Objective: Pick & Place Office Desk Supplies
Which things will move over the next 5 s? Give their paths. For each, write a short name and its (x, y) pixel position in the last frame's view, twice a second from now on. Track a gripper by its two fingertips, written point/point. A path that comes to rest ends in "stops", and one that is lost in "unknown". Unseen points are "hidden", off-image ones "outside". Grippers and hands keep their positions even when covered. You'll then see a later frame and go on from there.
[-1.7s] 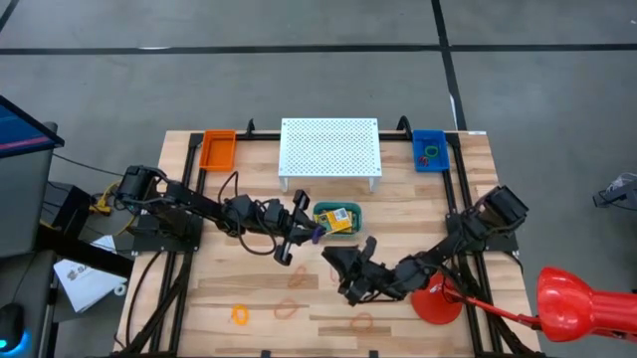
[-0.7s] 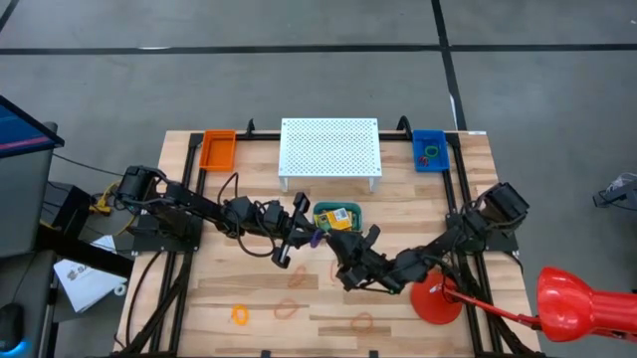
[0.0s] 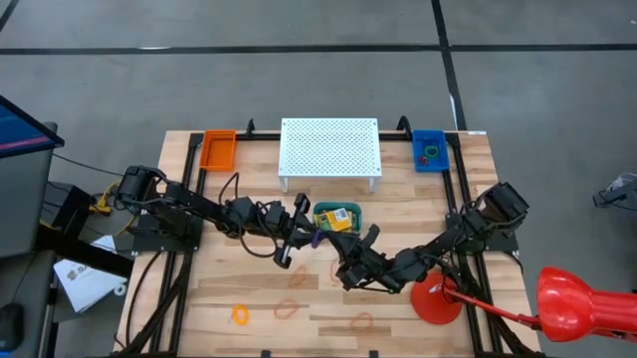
purple hair tie: (317, 239) (340, 206) (362, 174) (388, 141) (419, 110) (425, 91) hidden hidden hidden hidden hidden
robot's left gripper: (327, 234)/(326, 237) (333, 224)/(332, 232) (321, 218)/(319, 227) (299, 227)/(297, 236) (299, 224)/(297, 234) (299, 226)/(297, 235) (299, 227)/(297, 236) (299, 227)/(297, 236) (299, 226)/(297, 235) (291, 226)/(289, 235) (256, 247)/(257, 255)
robot's right gripper: (326, 233)/(326, 232) (335, 236)/(335, 236) (352, 203)/(352, 203) (399, 142)/(399, 142) (423, 116)/(423, 116) (427, 94)/(427, 94) (423, 124)/(423, 124) (434, 148)/(434, 148) (425, 150)/(431, 147) (419, 154)/(428, 147) (404, 155)/(414, 148)

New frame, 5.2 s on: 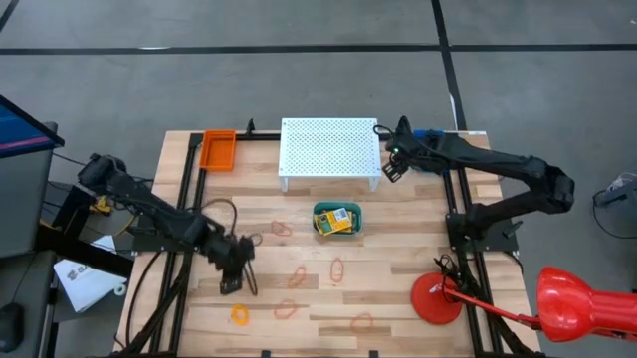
orange hair tie: (240, 314) (243, 314) (245, 313) (248, 312) (254, 313) (272, 305) (310, 282) (321, 279) (326, 267) (321, 241) (322, 216)
thin red rubber band: (286, 309) (286, 309) (286, 309) (286, 309) (285, 309) (289, 305) (312, 287) (328, 290) (339, 300) (341, 319) (341, 319)
robot's left gripper: (241, 273)/(242, 281) (219, 306)/(222, 313) (226, 310)/(230, 317) (238, 300)/(243, 306) (252, 297)/(255, 301) (268, 294)/(268, 294) (307, 271)/(307, 271) (326, 241)/(326, 242) (315, 262)/(315, 262) (316, 232)/(316, 232) (318, 204)/(318, 204)
robot's right gripper: (397, 157)/(406, 149) (386, 163)/(395, 155) (384, 166)/(393, 158) (383, 168)/(392, 159) (380, 173)/(388, 165) (380, 175)/(387, 166) (366, 190)/(372, 179) (368, 196)/(374, 183) (369, 200)/(376, 186) (364, 211)/(369, 197) (351, 234)/(354, 223)

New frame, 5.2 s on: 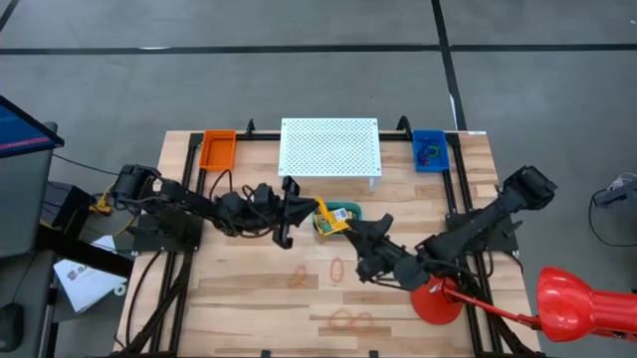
orange hair tie: (322, 208) (323, 196) (323, 194) (322, 192) (325, 191) (337, 194) hidden hidden hidden hidden (425, 157)
robot's left gripper: (319, 199)/(319, 199) (320, 190)/(320, 191) (320, 192)/(320, 192) (321, 195)/(321, 195) (324, 197)/(324, 199) (327, 188)/(328, 193) (303, 205)/(303, 214) (292, 212)/(292, 221) stops
robot's right gripper: (343, 229)/(345, 220) (329, 228)/(332, 219) (322, 218)/(325, 209) (319, 208)/(321, 202) (325, 199)/(325, 199) (338, 204)/(338, 204) (360, 164)/(360, 164) (409, 132)/(409, 132) (424, 138)/(424, 138) (428, 140)/(429, 139) (422, 143)/(432, 136)

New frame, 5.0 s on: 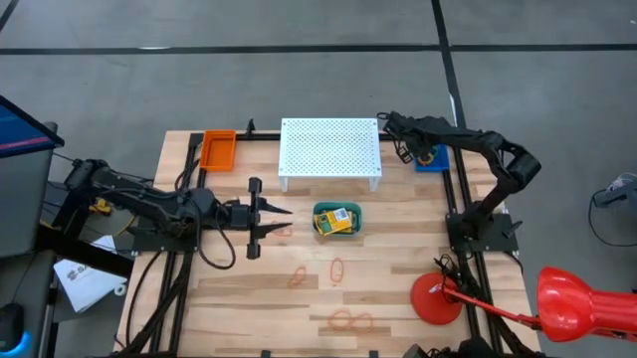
robot's left gripper: (293, 212)/(293, 220) (290, 195)/(292, 203) (272, 206)/(274, 213) (279, 231)/(280, 236) (286, 230)/(286, 236) (283, 232)/(284, 237) (291, 230)/(291, 230) (264, 181)/(264, 181) (237, 138)/(237, 138) (229, 142)/(229, 142) (229, 141)/(230, 141)
robot's right gripper: (422, 143)/(432, 136) (398, 150)/(411, 142) (377, 195)/(388, 183) (377, 214)/(385, 201) (378, 224)/(384, 213) (378, 233)/(383, 221) (380, 239)/(385, 227) stops

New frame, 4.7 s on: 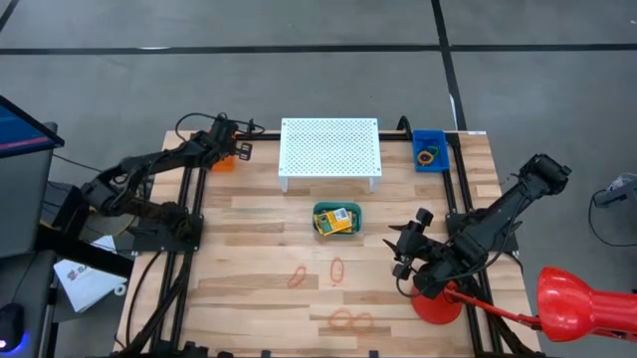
robot's left gripper: (229, 141)/(229, 141) (227, 140)/(232, 141) (242, 149)/(251, 152) (251, 194)/(255, 199) (277, 258)/(276, 268) (303, 269)/(301, 279) (305, 262)/(304, 271) (306, 266)/(305, 274) (308, 268)/(308, 268) (287, 233)/(287, 234) (243, 177)/(243, 177)

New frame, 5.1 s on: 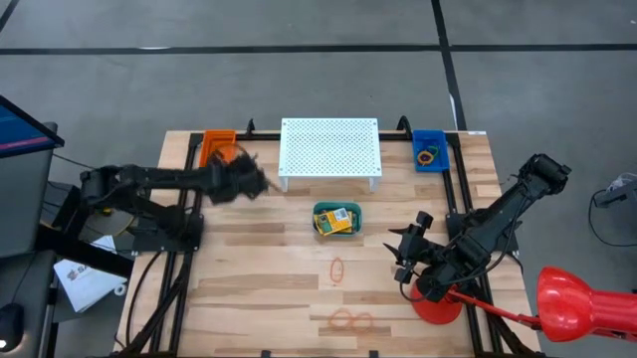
robot's left gripper: (239, 166)/(239, 166) (218, 142)/(218, 142) (218, 142)/(218, 142) (215, 141)/(219, 144) (219, 144)/(227, 149) (246, 184)/(251, 190) (269, 252)/(268, 262) (307, 291)/(303, 301) (324, 312)/(319, 322) (336, 318)/(328, 330) (335, 317)/(326, 328)

